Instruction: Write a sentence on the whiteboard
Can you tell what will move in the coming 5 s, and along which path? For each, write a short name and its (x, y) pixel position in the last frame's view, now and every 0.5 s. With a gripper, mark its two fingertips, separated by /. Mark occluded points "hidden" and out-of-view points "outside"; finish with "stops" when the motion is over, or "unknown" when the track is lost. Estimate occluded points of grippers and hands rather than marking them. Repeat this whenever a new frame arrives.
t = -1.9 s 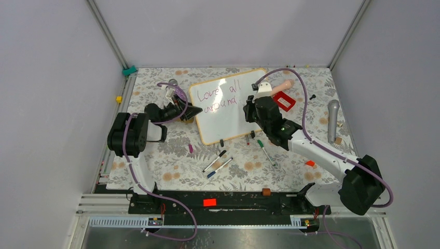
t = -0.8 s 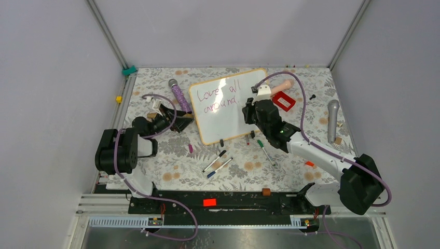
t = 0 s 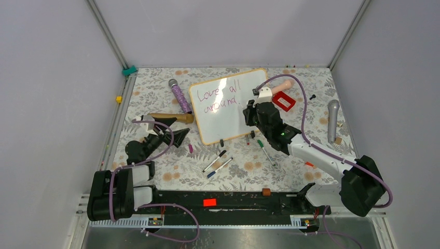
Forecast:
robot's left gripper: (177, 118)/(189, 128) (175, 118)/(188, 127) (177, 115)/(188, 122) (180, 109)/(189, 114) (185, 113)/(193, 118) (189, 110)/(193, 113) (190, 109)/(195, 113) (196, 109)/(197, 110) stops

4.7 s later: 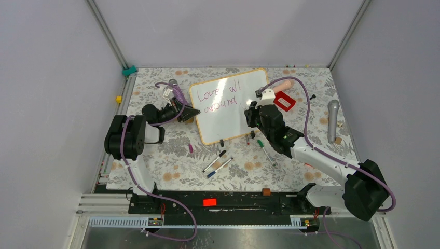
pink-ink marker pen: (252, 107) (251, 107) (249, 109) (238, 114) (230, 116) (224, 117) (221, 114) stops
robot's right gripper: (246, 111)/(247, 111) (246, 111)/(247, 111) (246, 112)/(247, 111) (234, 118)/(236, 118) (230, 122)/(231, 122) (225, 123)/(227, 122) (223, 120)/(225, 119) (223, 119)/(224, 119) (224, 121)/(226, 120) stops

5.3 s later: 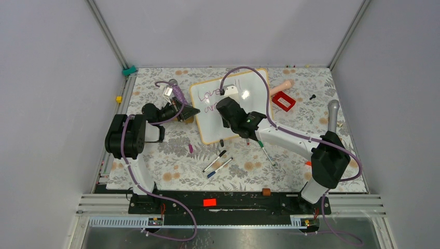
pink-ink marker pen: (221, 109) (221, 109) (221, 110) (219, 113) (222, 113) (230, 115) (233, 114) (230, 112) stops
robot's right gripper: (227, 116)/(229, 116) (227, 117)/(228, 116) (227, 120)/(228, 120) (225, 125)/(226, 125) (223, 123)/(225, 123) (231, 119)/(233, 118) stops

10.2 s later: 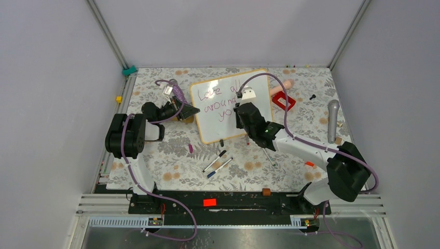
pink-ink marker pen: (238, 111) (237, 109) (238, 110) (238, 111) (238, 109) (238, 107) (238, 107) (238, 107) (239, 108) (240, 110) (251, 113)
robot's right gripper: (238, 114)/(239, 114) (237, 114)/(238, 113) (237, 115)/(239, 115) (238, 119)/(240, 118) (240, 116)/(242, 116) (240, 113)/(241, 113) (239, 113)/(241, 113) (239, 113)/(241, 113) (240, 116)/(242, 116) (242, 118)/(244, 118) (248, 115)/(250, 115)

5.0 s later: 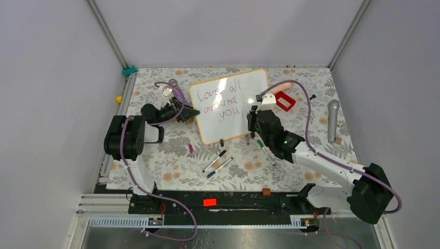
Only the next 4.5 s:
pink-ink marker pen: (252, 113) (256, 122) (258, 121) (259, 125) (257, 125) (256, 126) (256, 127) (255, 127) (250, 130) (227, 144)
pink marker cap: (190, 148) (190, 148) (190, 148) (190, 148) (190, 148) (190, 148) (190, 148) (190, 148) (190, 148) (186, 139)
robot's left gripper: (198, 109)/(199, 111) (182, 107)/(190, 112) (157, 113)/(173, 111) (164, 133)/(176, 124) (179, 146)/(187, 141) (185, 144)/(191, 141) (186, 142)/(193, 139) (188, 147)/(193, 145) (189, 147)/(189, 147) (182, 135)/(182, 135)
robot's right gripper: (249, 115)/(250, 115) (252, 120)/(253, 120) (257, 118)/(259, 118) (256, 123)/(258, 123) (255, 126)/(256, 126) (254, 125)/(255, 125) (254, 125)/(255, 125) (254, 125)/(256, 125) (249, 128)/(250, 127) (224, 145)/(225, 144)

